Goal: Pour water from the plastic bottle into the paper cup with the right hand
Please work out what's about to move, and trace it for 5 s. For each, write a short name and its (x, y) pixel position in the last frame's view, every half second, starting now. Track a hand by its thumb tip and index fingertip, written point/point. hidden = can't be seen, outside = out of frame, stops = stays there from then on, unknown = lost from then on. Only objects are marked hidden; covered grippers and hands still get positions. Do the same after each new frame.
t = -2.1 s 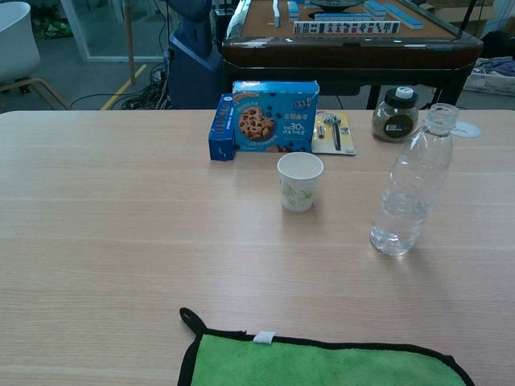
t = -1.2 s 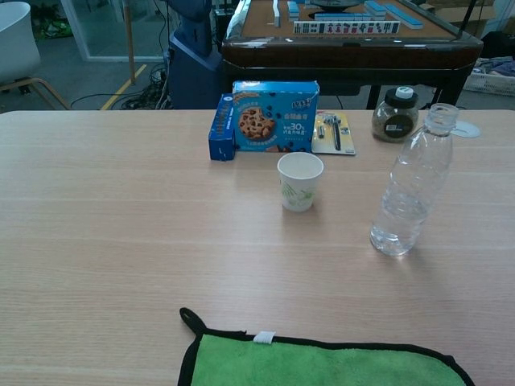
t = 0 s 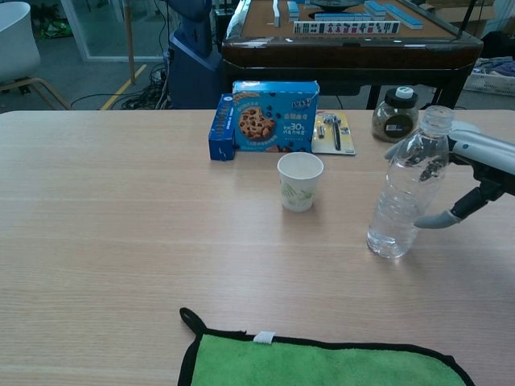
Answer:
clear plastic water bottle: (409, 187) (403, 190) (399, 191) (397, 181) (394, 150) (388, 124) (389, 117) (390, 122) (384, 130) (381, 132) (380, 131)
right robot hand: (414, 224)/(385, 157) (399, 232)/(373, 165) (388, 233)/(368, 173) (382, 222)/(371, 175) (379, 192)/(371, 144) (380, 163)/(369, 115) (389, 152)/(372, 104) (394, 152)/(372, 106) (394, 156)/(366, 114) (397, 155)/(365, 117) (401, 151)/(366, 115)

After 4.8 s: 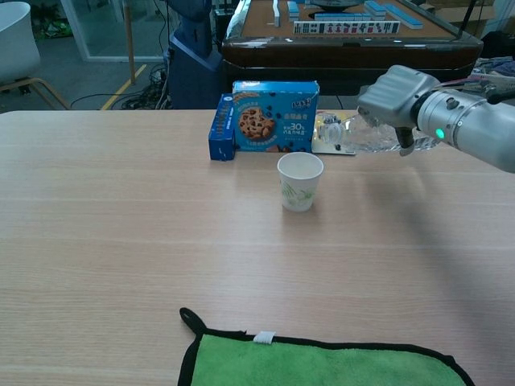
clear plastic water bottle: (381, 133) (376, 126) (370, 126) (367, 126) (367, 128) (368, 132) (375, 136) (382, 135) (384, 139) (386, 145) (392, 153)
right robot hand: (401, 154)/(368, 117) (401, 146)/(364, 112) (398, 142)/(359, 111) (396, 142)/(356, 112) (395, 142)/(355, 114) (390, 152)/(355, 117) (386, 161)/(360, 122) (380, 168)/(366, 123) (375, 174)/(370, 124) (371, 181)/(373, 129) (376, 188)/(379, 138)

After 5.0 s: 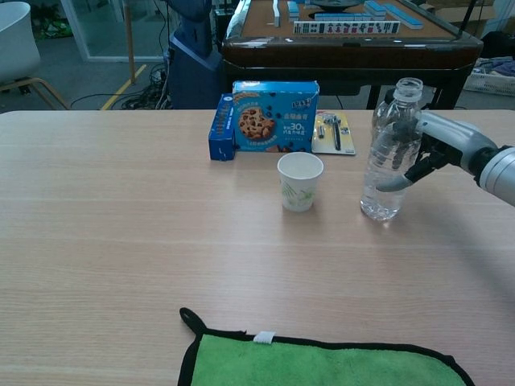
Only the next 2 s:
right robot hand: (376, 188)/(379, 138) (389, 194)/(386, 133) (411, 188)/(404, 126) (480, 187)/(453, 122) outside

